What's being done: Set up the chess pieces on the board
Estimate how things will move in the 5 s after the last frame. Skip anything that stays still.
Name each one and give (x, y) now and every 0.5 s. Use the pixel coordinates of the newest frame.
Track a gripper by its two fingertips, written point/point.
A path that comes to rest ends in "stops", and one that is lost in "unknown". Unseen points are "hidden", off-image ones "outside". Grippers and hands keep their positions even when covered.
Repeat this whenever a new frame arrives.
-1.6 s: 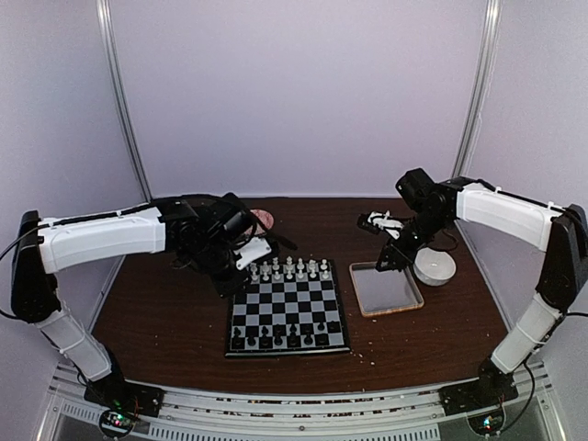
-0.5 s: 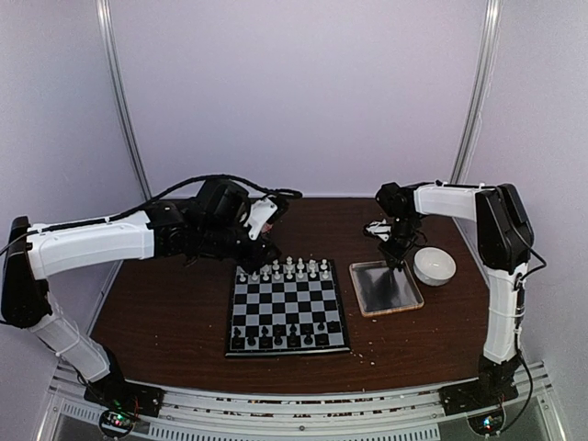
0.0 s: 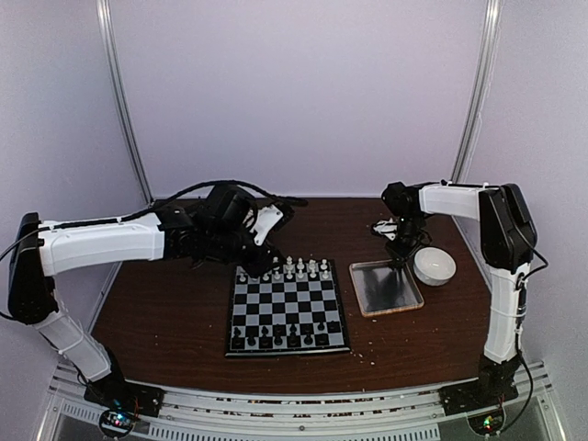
metal tray with orange rim: (386, 287) (384, 295) (382, 304) (379, 313) stops
black chess pawn: hidden hidden hidden hidden (387, 291) (385, 291) (383, 294) (383, 303) (377, 305) (366, 303) (364, 300)
robot's right gripper: (397, 263)/(404, 257) (398, 265)/(404, 258) (400, 269)/(403, 264) (397, 289)/(399, 280) (385, 290)/(389, 283) (387, 296)/(391, 289) (382, 292)/(386, 287) (388, 313)/(390, 307) (383, 290)/(388, 281) (365, 299)/(371, 289) (364, 298)/(367, 293)

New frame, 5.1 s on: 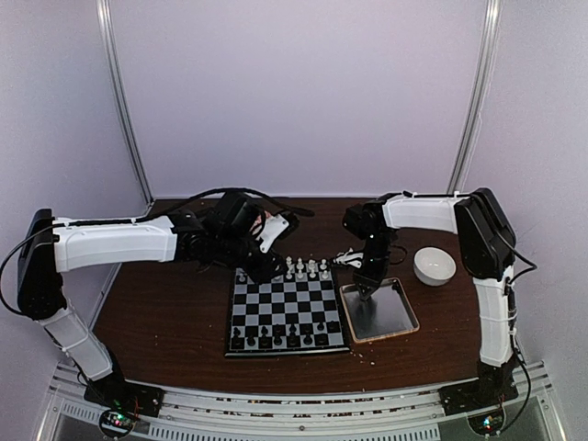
black chess pawn: (364, 299) (366, 301) (362, 305) (358, 313) (373, 318) (377, 315) (377, 315) (379, 315) (379, 314) (379, 312) (364, 300)
robot's left gripper: (279, 263)/(286, 270) (279, 263)/(286, 270) (279, 264)/(286, 271) (279, 266)/(285, 273) (278, 266)/(285, 273) (279, 267)/(286, 274) (280, 270)/(286, 277) (280, 271)/(287, 277) (280, 271)/(287, 277) (280, 270)/(287, 277) (304, 264)/(308, 272)
robot's right gripper: (364, 298)/(367, 292) (366, 302)/(371, 296) (363, 309)/(368, 303) (359, 293)/(362, 287) (373, 304)/(379, 297) (374, 311)/(379, 305) (378, 318)/(383, 312) (379, 316)/(383, 309) (380, 313)/(383, 307) (381, 311)/(383, 307) (366, 299)/(368, 296)

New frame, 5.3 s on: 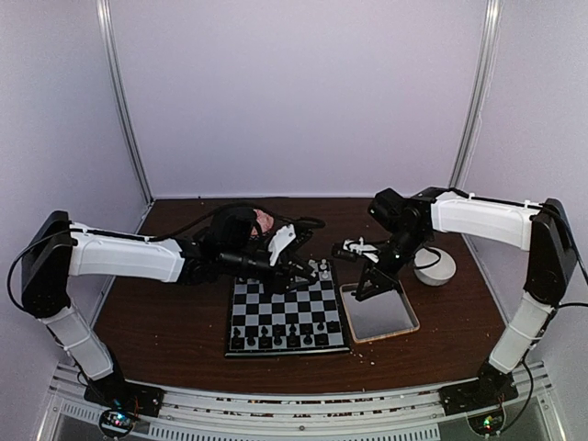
black chess pawn: (355, 293) (346, 291) (345, 305) hidden hidden hidden hidden hidden hidden hidden hidden
robot's left gripper: (312, 272)/(315, 281) (332, 287)/(333, 300) (346, 294)/(345, 309) (346, 299)/(344, 313) (348, 294)/(348, 308) (349, 296)/(349, 304) (349, 296)/(349, 304) (349, 300)/(349, 302) (333, 290)/(334, 292) (274, 300)/(274, 301) (250, 319)/(250, 321)
robot's right gripper: (358, 298)/(359, 295) (350, 298)/(349, 296) (352, 306)/(351, 304) (352, 307)/(351, 306) (353, 308)/(351, 306) (353, 305)/(351, 304) (352, 303)/(351, 303) (351, 303)/(350, 303) (375, 283)/(365, 281) (381, 275)/(372, 271) (384, 278)/(373, 274)

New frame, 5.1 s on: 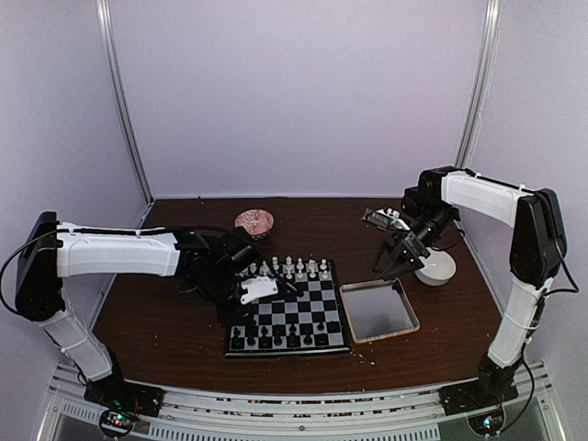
robot's left gripper: (250, 322)/(250, 323) (247, 327)/(248, 329) (249, 329)/(249, 330) (248, 327)/(249, 332) (251, 304)/(253, 311) (274, 221)/(284, 231) (289, 221)/(299, 230) (268, 205)/(289, 219) (267, 208)/(287, 221) (269, 211)/(288, 223) (272, 215)/(291, 226)
robot's right gripper: (384, 278)/(373, 274) (384, 279)/(373, 275) (384, 280)/(373, 277) (385, 281)/(373, 279) (384, 281)/(378, 274) (392, 290)/(400, 271) (393, 274)/(403, 257) (391, 230)/(399, 221) (391, 281)/(396, 276) (393, 291)/(399, 285) (393, 296)/(403, 284)

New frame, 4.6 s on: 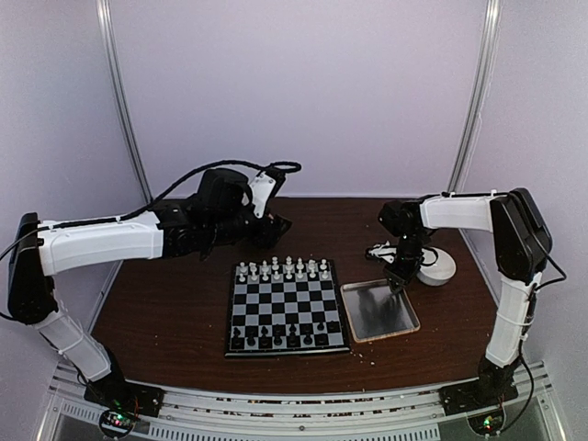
black chess pawn: (395, 288) (393, 290) (390, 287) (390, 285) (389, 287) (387, 301) (382, 309) (374, 304) (366, 307) (363, 311) hidden
robot's left gripper: (269, 212)/(289, 224) (272, 215)/(291, 226) (272, 217)/(291, 229) (272, 219)/(290, 230) (270, 223)/(288, 235) (274, 225)/(290, 237) (297, 257)/(305, 276) (314, 265)/(318, 290) (343, 287)/(341, 311) (360, 295)/(356, 317) (364, 299)/(360, 316)
robot's right gripper: (394, 291)/(400, 285) (392, 296)/(401, 285) (389, 288)/(394, 283) (391, 286)/(397, 279) (391, 285)/(394, 282) (391, 302)/(392, 300) (385, 309)/(386, 307) (380, 311)/(381, 309) (370, 313)/(370, 312) (365, 314)/(365, 313) (367, 316)/(367, 316)

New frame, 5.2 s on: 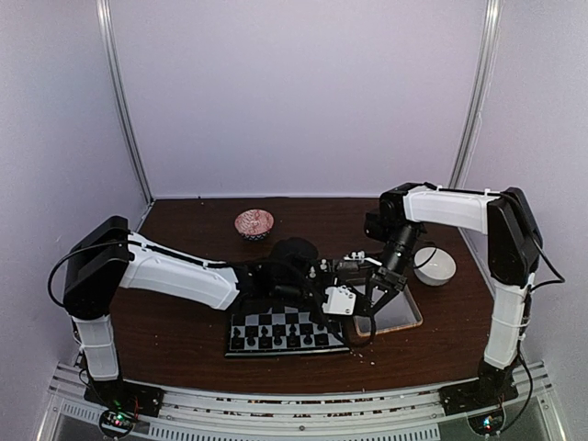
black chess pawn: hidden hidden hidden (358, 274) (354, 250) (353, 254) hidden hidden hidden (347, 284) (336, 319)
robot's left gripper: (365, 300)/(362, 313) (365, 301)/(364, 310) (365, 299)/(365, 305) (352, 269)/(353, 273) (348, 249)/(349, 251) (349, 253)/(350, 254) (348, 249)/(349, 251) (347, 249)/(348, 251) (343, 246)/(347, 252) (289, 217)/(306, 230) (198, 171)/(234, 186)
robot's right gripper: (369, 316)/(368, 316) (369, 312)/(369, 312) (372, 305)/(371, 304) (383, 272)/(383, 267) (368, 264)/(370, 248) (353, 255)/(354, 239) (350, 257)/(350, 247) (350, 253)/(351, 248) (351, 250)/(352, 247) (354, 269)/(354, 266) (340, 326)/(339, 323)

